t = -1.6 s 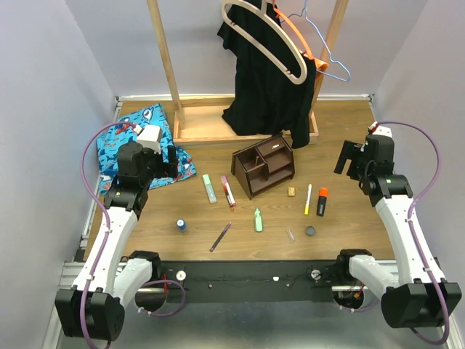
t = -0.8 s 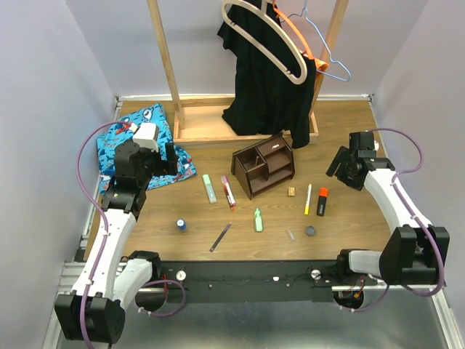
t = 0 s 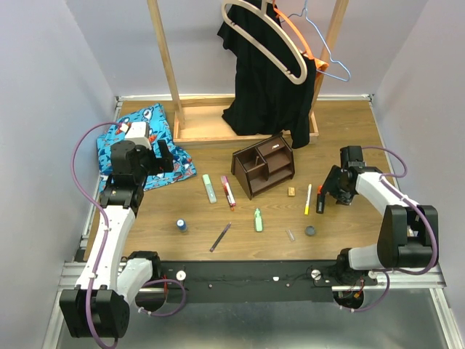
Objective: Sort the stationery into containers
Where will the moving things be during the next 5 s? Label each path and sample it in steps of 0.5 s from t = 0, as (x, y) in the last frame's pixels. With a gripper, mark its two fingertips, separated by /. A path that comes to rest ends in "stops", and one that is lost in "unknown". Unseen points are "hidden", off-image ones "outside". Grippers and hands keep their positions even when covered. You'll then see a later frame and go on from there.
black highlighter with orange cap: (320, 200) (320, 199) (320, 199) (316, 189) (302, 166) (254, 148) (248, 151) (247, 162) hidden hidden hidden
robot's left gripper: (147, 156)/(171, 155) (150, 156)/(174, 155) (151, 156)/(174, 154) (151, 158)/(175, 156) (154, 159)/(178, 158) (155, 160)/(179, 161) (155, 160)/(179, 162) (155, 159)/(178, 160) (142, 154)/(168, 153) (117, 169)/(146, 164) (115, 174)/(144, 169)
robot's right gripper: (323, 194)/(336, 201) (318, 188)/(331, 194) (316, 189)/(327, 192) (320, 187)/(325, 188) (299, 151)/(304, 151) (245, 136)/(250, 132) (242, 140)/(247, 137) (242, 148)/(251, 144) (218, 142)/(227, 135) (200, 168)/(209, 164) (202, 177)/(211, 173)

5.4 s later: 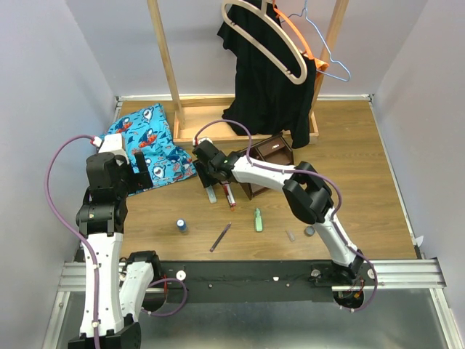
pale green highlighter: (209, 188) (210, 188) (207, 181) (208, 159) (240, 151) (251, 154) (252, 151) (246, 153) (247, 152) (248, 152) (248, 156)
robot's left gripper: (117, 177)/(145, 172) (120, 178)/(148, 173) (120, 178)/(148, 174) (127, 176)/(154, 173) (145, 166)/(170, 166) (153, 163)/(177, 164) (154, 161)/(177, 161) stops
robot's right gripper: (204, 183)/(212, 179) (203, 183)/(212, 179) (207, 179)/(207, 179) (196, 139)/(196, 139) (240, 139)/(240, 139) (248, 147)/(248, 147) (248, 143)/(248, 143) (242, 144)/(242, 144) (241, 141)/(241, 141) (244, 142)/(244, 142) (248, 146)/(248, 146)

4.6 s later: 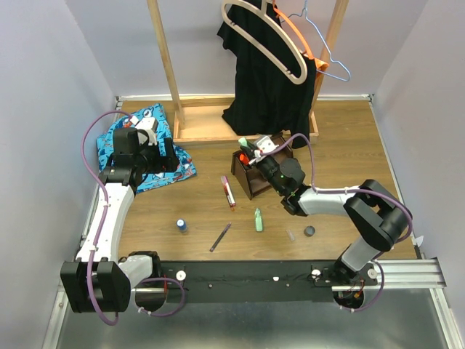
pale green highlighter: (248, 152) (248, 157) (248, 162) stops
robot's left gripper: (155, 160)/(178, 161) (155, 160)/(178, 160) (156, 163)/(179, 163) (157, 159)/(179, 159) (157, 160)/(179, 160) (158, 155)/(180, 154) (156, 152)/(179, 153) (154, 156)/(177, 157) (147, 161)/(171, 160) (143, 162)/(167, 160) (143, 164)/(166, 161)
robot's right gripper: (244, 143)/(244, 143) (249, 146)/(249, 146) (244, 161)/(250, 156) (245, 149)/(256, 139) (294, 148)/(306, 147) (314, 163)/(323, 165) (303, 190)/(308, 177) (309, 209)/(302, 199) (315, 219)/(307, 211) (310, 215)/(303, 208) (308, 213)/(304, 208)

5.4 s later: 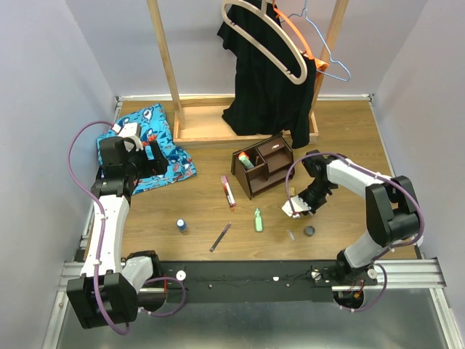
white marker with yellow cap: (308, 199) (291, 171) (257, 131) (244, 140) (249, 149) (252, 156) (253, 160) hidden hidden hidden hidden
robot's left gripper: (143, 164)/(166, 161) (145, 160)/(167, 157) (145, 154)/(168, 150) (145, 152)/(167, 149) (145, 151)/(167, 148) (146, 154)/(168, 150) (141, 152)/(164, 146) (117, 153)/(142, 143) (111, 157)/(137, 146) (116, 161)/(141, 151) (122, 161)/(147, 152)
robot's right gripper: (306, 210)/(306, 210) (285, 171)/(285, 171) (253, 119)/(253, 119) (241, 128)/(241, 128) (244, 139)/(244, 139) (247, 144)/(250, 140) (219, 149)/(223, 143) (205, 166)/(210, 163) (208, 172)/(218, 170) (216, 178)/(223, 176) (216, 181)/(222, 179)

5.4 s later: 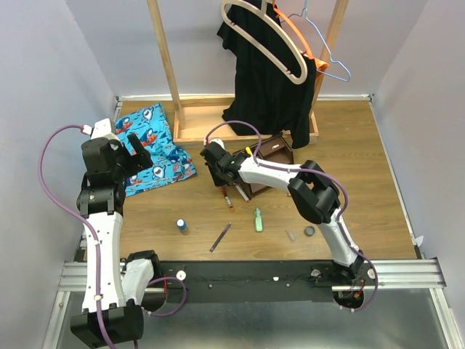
red-orange pen: (226, 195) (223, 185) (236, 169) (249, 152) (253, 146) (251, 152) (250, 158) hidden hidden hidden hidden
robot's left gripper: (123, 162)/(148, 153) (125, 163)/(149, 154) (134, 151)/(158, 144) (142, 145)/(166, 143) (151, 139)/(174, 141) (152, 141)/(175, 143) (151, 142)/(174, 144) (152, 146)/(175, 148) (152, 147)/(175, 149) (147, 149)/(171, 151) (136, 165)/(161, 162)
robot's right gripper: (218, 181)/(218, 181) (192, 148)/(193, 147) (227, 116)/(228, 115) (247, 122)/(248, 121) (243, 129)/(244, 128) (240, 139)/(241, 138) (239, 145)/(240, 144) (239, 151)/(241, 148) (241, 152)/(244, 148) (236, 153)/(240, 145) (213, 186)/(219, 176)

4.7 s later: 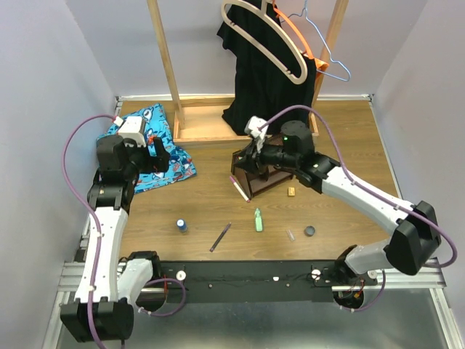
white marker with pink cap: (239, 188) (239, 188) (239, 188) (239, 188) (239, 188) (239, 188) (238, 190) (235, 193) (225, 193) (214, 159) (249, 135)
robot's left gripper: (143, 153)/(169, 154) (134, 167)/(159, 164) (130, 173)/(155, 167) (130, 173)/(154, 166) (130, 173)/(154, 166) (131, 173)/(155, 166) (132, 173)/(156, 166) (131, 172)/(156, 165) (132, 172)/(156, 165) (138, 159)/(161, 154) (153, 145)/(176, 145)
robot's right gripper: (233, 165)/(236, 157) (210, 181)/(217, 172) (215, 176)/(223, 170) (222, 180)/(228, 176) (225, 180)/(230, 176) (226, 181)/(232, 177) (223, 183)/(230, 180) (227, 185)/(229, 184) (214, 185)/(214, 185) (206, 146)/(206, 146) (243, 124)/(243, 124)

